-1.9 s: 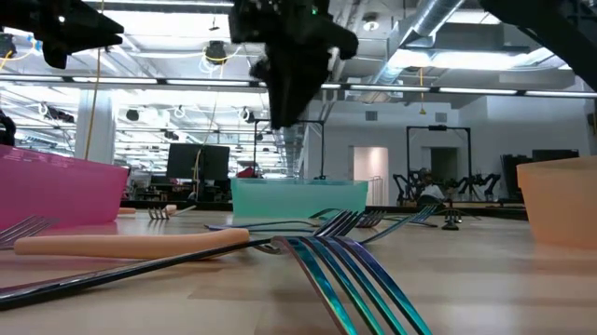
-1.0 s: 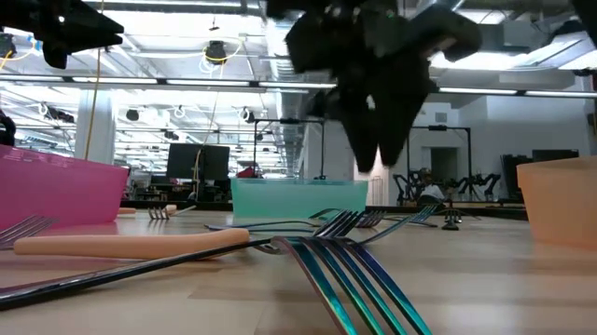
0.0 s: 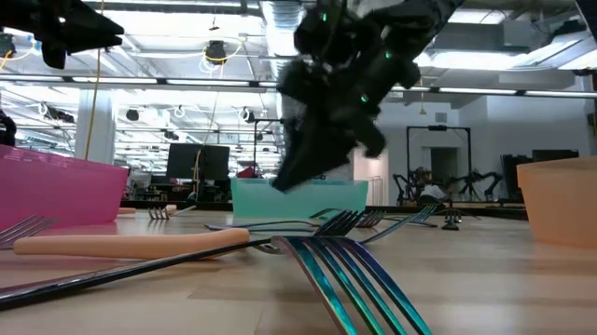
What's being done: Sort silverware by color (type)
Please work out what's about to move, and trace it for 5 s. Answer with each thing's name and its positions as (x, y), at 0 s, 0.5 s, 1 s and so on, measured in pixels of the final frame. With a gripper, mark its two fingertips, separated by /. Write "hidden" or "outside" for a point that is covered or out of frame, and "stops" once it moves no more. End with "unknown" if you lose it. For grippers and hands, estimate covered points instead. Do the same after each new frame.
robot's right gripper: (286, 191)/(278, 187) (286, 197)/(279, 195) (285, 197)/(278, 195) (288, 210)/(282, 207) (288, 212)/(283, 209) (277, 242)/(274, 238) (266, 183)/(263, 183) (269, 219)/(265, 216) (272, 235)/(270, 233) (274, 238)/(274, 238) (260, 216)/(260, 216)

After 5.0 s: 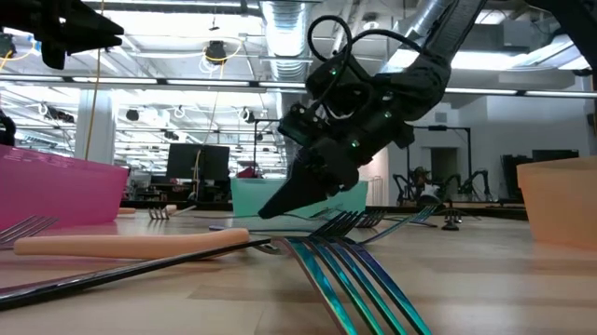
iridescent metal fork: (265, 217) (250, 195) (242, 173) (247, 127) (259, 129) (275, 140) (289, 148) (298, 148) (306, 149) (311, 150) (308, 160)
robot's right gripper: (260, 216)/(260, 216) (240, 193)/(240, 193) (232, 170)/(232, 170) (242, 126)/(242, 126) (253, 127)/(253, 128) (267, 139)/(267, 139) (281, 148)/(281, 148) (296, 155)/(296, 155) (301, 151)/(301, 151) (306, 153)/(306, 153) (298, 164)/(298, 164)

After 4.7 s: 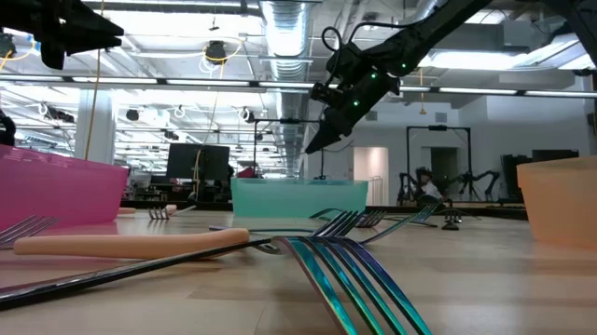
iridescent metal fork: (312, 151) (306, 166) (304, 172) (305, 170) (306, 175) hidden hidden hidden hidden hidden hidden
robot's right gripper: (304, 151)/(304, 151) (297, 177)/(297, 177) (294, 171)/(294, 172) (293, 160)/(293, 160) (288, 187)/(288, 187) (293, 194)/(293, 194) (284, 183)/(284, 183) (286, 188)/(286, 188) (293, 178)/(293, 178) (301, 193)/(302, 193) (301, 202)/(301, 202)

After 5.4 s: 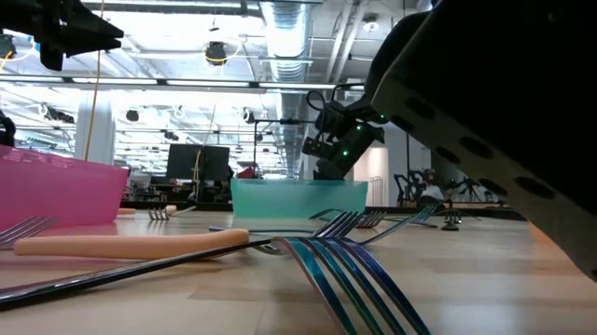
robot's right gripper: (301, 202)/(301, 202) (307, 207)/(307, 206) (310, 209)/(311, 209) (313, 211)/(313, 210) (315, 213)/(315, 212) (311, 203)/(311, 202) (312, 165)/(311, 166) (344, 129)/(343, 131) (393, 114)/(393, 118) (434, 132)/(434, 135) (388, 144)/(387, 148)

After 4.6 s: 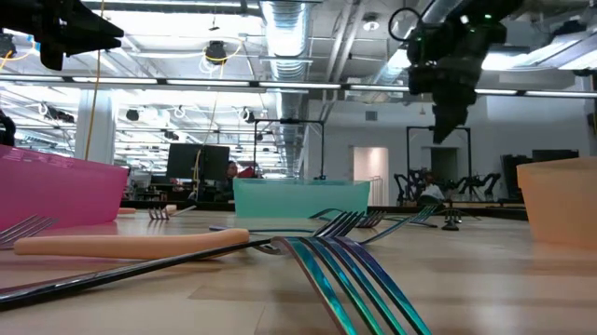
black metal fork: (369, 217) (369, 217) (369, 217) (369, 217) (373, 217) (371, 206) (368, 192) (366, 156) (372, 86) (400, 34) (448, 18)
robot's right gripper: (435, 139)/(435, 143) (373, 144)/(372, 148) (363, 189)/(365, 188) (349, 215)/(356, 212) (355, 220)/(361, 218) (359, 221)/(361, 220) (359, 216)/(360, 215) (348, 154)/(349, 154) (353, 80)/(353, 81) (378, 22)/(378, 26) outside

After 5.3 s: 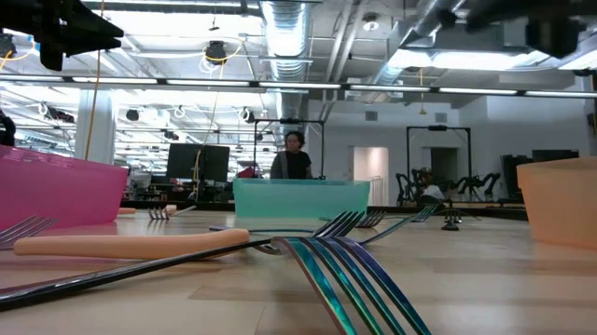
black metal fork: (480, 23) (551, 89) (595, 124) hidden hidden hidden hidden hidden hidden hidden hidden
robot's right gripper: (468, 23)/(468, 26) (567, 90)/(568, 92) outside outside outside outside outside outside outside (492, 83)/(493, 83) outside

